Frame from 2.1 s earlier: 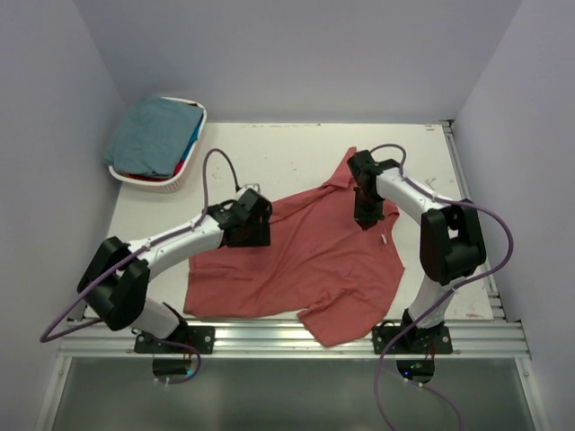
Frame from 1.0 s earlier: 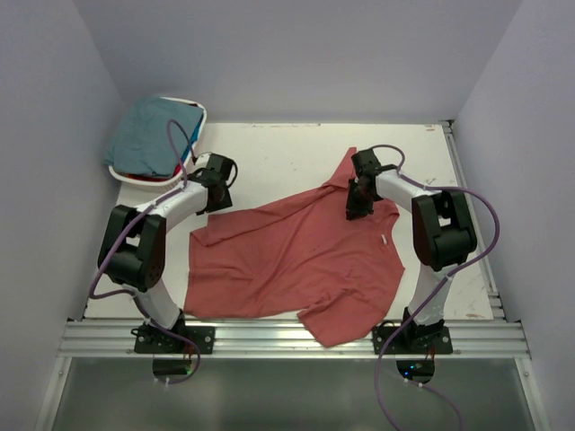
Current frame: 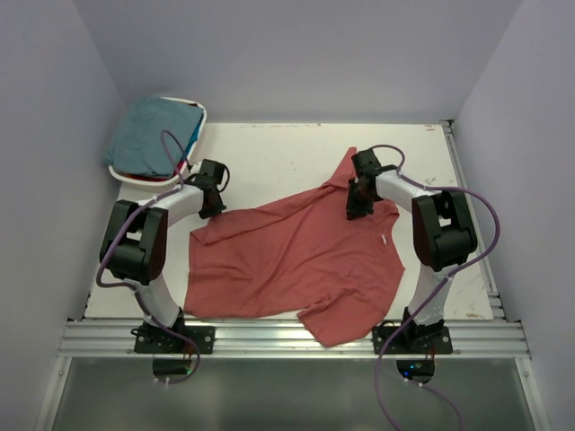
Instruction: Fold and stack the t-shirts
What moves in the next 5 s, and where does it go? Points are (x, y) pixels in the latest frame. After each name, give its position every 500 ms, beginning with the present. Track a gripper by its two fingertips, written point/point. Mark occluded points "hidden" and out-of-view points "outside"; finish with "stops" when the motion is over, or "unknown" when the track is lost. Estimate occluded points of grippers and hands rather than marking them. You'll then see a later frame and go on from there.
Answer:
red t-shirt: (307, 255) (297, 249) (291, 244) stops
robot's left gripper: (212, 213)/(212, 213) (199, 186)/(199, 186) (185, 180)/(185, 180) (177, 181)/(201, 168) (203, 192)/(231, 181) (198, 207)/(226, 196) (199, 210)/(227, 199) (200, 216)/(228, 206) (201, 219)/(229, 209) (205, 222)/(233, 213) (234, 194)/(255, 192)
robot's right gripper: (348, 217)/(350, 218) (348, 217)/(349, 218) (348, 212)/(349, 212) (343, 203)/(350, 205) (327, 162)/(334, 164) (324, 172)/(330, 173) (325, 173)/(325, 173) (312, 159)/(312, 159) (303, 145)/(310, 151) (322, 129)/(326, 139) (330, 133)/(330, 134)

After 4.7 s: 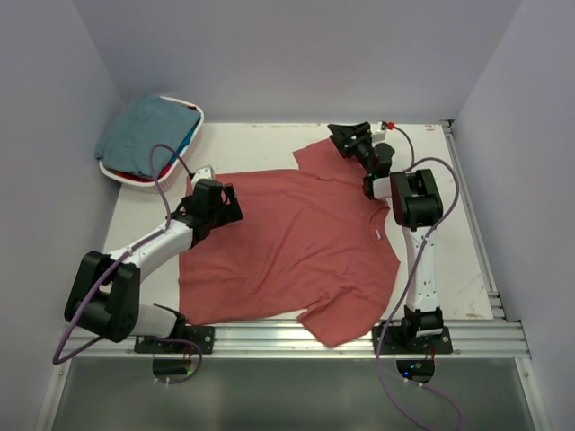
red t-shirt: (289, 240) (289, 240) (289, 240) (290, 237) (297, 216) (297, 211) stops
robot's left gripper: (209, 218)/(237, 210) (240, 194)/(257, 192) (227, 208)/(242, 206) (221, 214)/(235, 211) (227, 180)/(239, 176) (217, 168)/(243, 161) (208, 235)/(233, 229) (205, 267)/(228, 258) (197, 276)/(215, 262) (190, 276)/(201, 260) (184, 270)/(192, 255)
robot's right gripper: (328, 126)/(330, 136) (333, 128)/(333, 128) (350, 182)/(350, 182) (357, 186)/(357, 186) (364, 162)/(364, 162) (363, 154)/(378, 158) (358, 205)/(374, 206) (357, 256)/(374, 256) (359, 275)/(376, 276) (358, 276)/(373, 277) (361, 277)/(371, 277)

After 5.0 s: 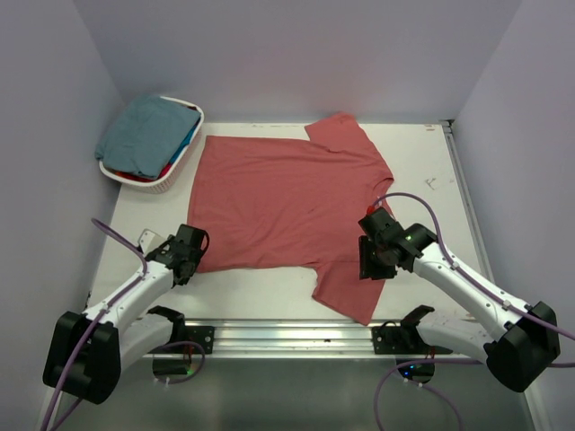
red t-shirt: (297, 209) (297, 209) (297, 209) (297, 209) (297, 209) (297, 209) (297, 209) (297, 209) (297, 208) (296, 204) (295, 198)
robot's left gripper: (184, 270)/(192, 255) (185, 273)/(194, 259) (185, 271)/(192, 260) (189, 264)/(189, 264) (187, 253)/(187, 253) (191, 253)/(191, 253) (193, 254)/(193, 254) (193, 254)/(193, 254) (190, 249)/(190, 249) (180, 242)/(180, 242) (182, 238)/(182, 238)
robot's right gripper: (361, 277)/(371, 277) (361, 277)/(370, 277) (362, 277)/(369, 277) (363, 276)/(368, 277) (370, 284)/(375, 284) (373, 317)/(385, 317) (355, 323)/(367, 322) (360, 320)/(369, 320) (370, 306)/(370, 306) (380, 281)/(380, 281) (386, 237)/(386, 237)

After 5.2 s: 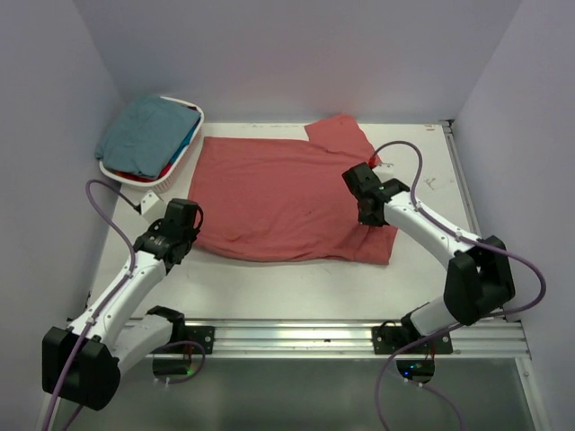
red t-shirt: (295, 196) (294, 190) (293, 188) (293, 186) (292, 185) (292, 184) (292, 183) (292, 183) (294, 183) (296, 185) (295, 195)
robot's left gripper: (183, 233)/(183, 233) (180, 225)/(180, 225) (179, 220)/(179, 220) (175, 216)/(175, 216) (177, 212)/(177, 212) (180, 206)/(180, 206) (173, 211)/(194, 193) (190, 217)/(205, 207) (208, 220)/(213, 217) (206, 224)/(211, 221) (209, 243)/(214, 240)
robot's right gripper: (376, 221)/(376, 221) (362, 193)/(362, 193) (364, 183)/(364, 183) (377, 183)/(377, 183) (375, 176)/(375, 176) (369, 172)/(369, 172) (356, 171)/(376, 174) (374, 212)/(374, 212) (370, 224)/(370, 224) (385, 227)/(385, 227) (391, 235)/(391, 235)

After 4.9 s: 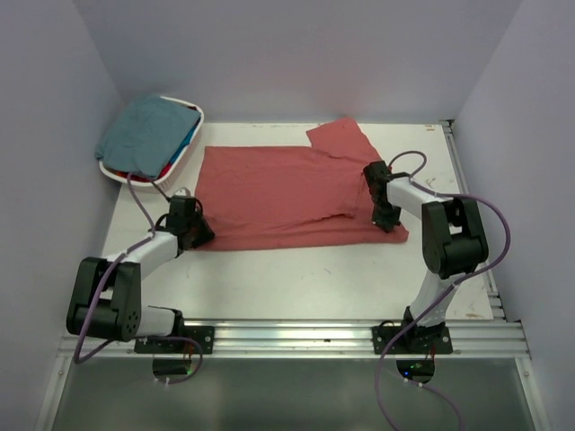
red t-shirt: (295, 192) (296, 206) stops
robot's left gripper: (207, 239)/(213, 236) (197, 249)/(221, 238) (196, 221)/(221, 208) stops
robot's right gripper: (389, 232)/(389, 232) (382, 234)/(397, 236) (355, 224)/(366, 226) (349, 224)/(357, 226) (350, 222)/(357, 224) (348, 225)/(357, 227) (347, 229)/(356, 231) (347, 230)/(352, 231) (349, 232)/(349, 232) (348, 212)/(348, 212) (336, 203)/(336, 203)

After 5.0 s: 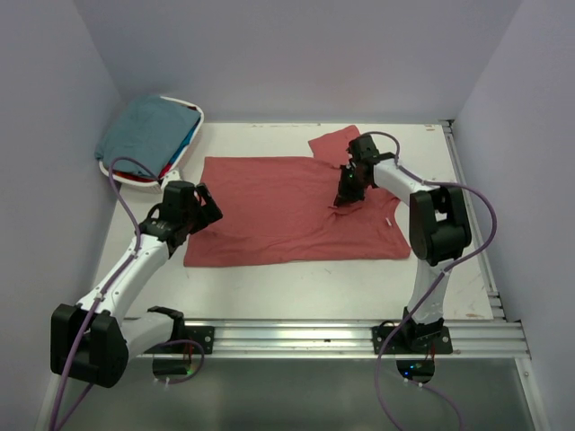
robot's left gripper: (194, 223)/(218, 211) (194, 223)/(218, 210) (194, 223)/(218, 210) (198, 218)/(222, 206) (201, 214)/(226, 203) (204, 212)/(229, 202) (212, 193)/(236, 184) (218, 173)/(237, 168) (227, 183)/(232, 182) (226, 195)/(227, 194) (221, 210)/(222, 210)
robot's right gripper: (336, 203)/(336, 203) (330, 202)/(330, 202) (314, 199)/(327, 201) (320, 136)/(337, 137) (342, 138)/(360, 141) (338, 137)/(358, 138) (339, 132)/(359, 132) (356, 135)/(360, 135) (354, 146)/(354, 146) (354, 149)/(354, 149) (357, 163)/(357, 163)

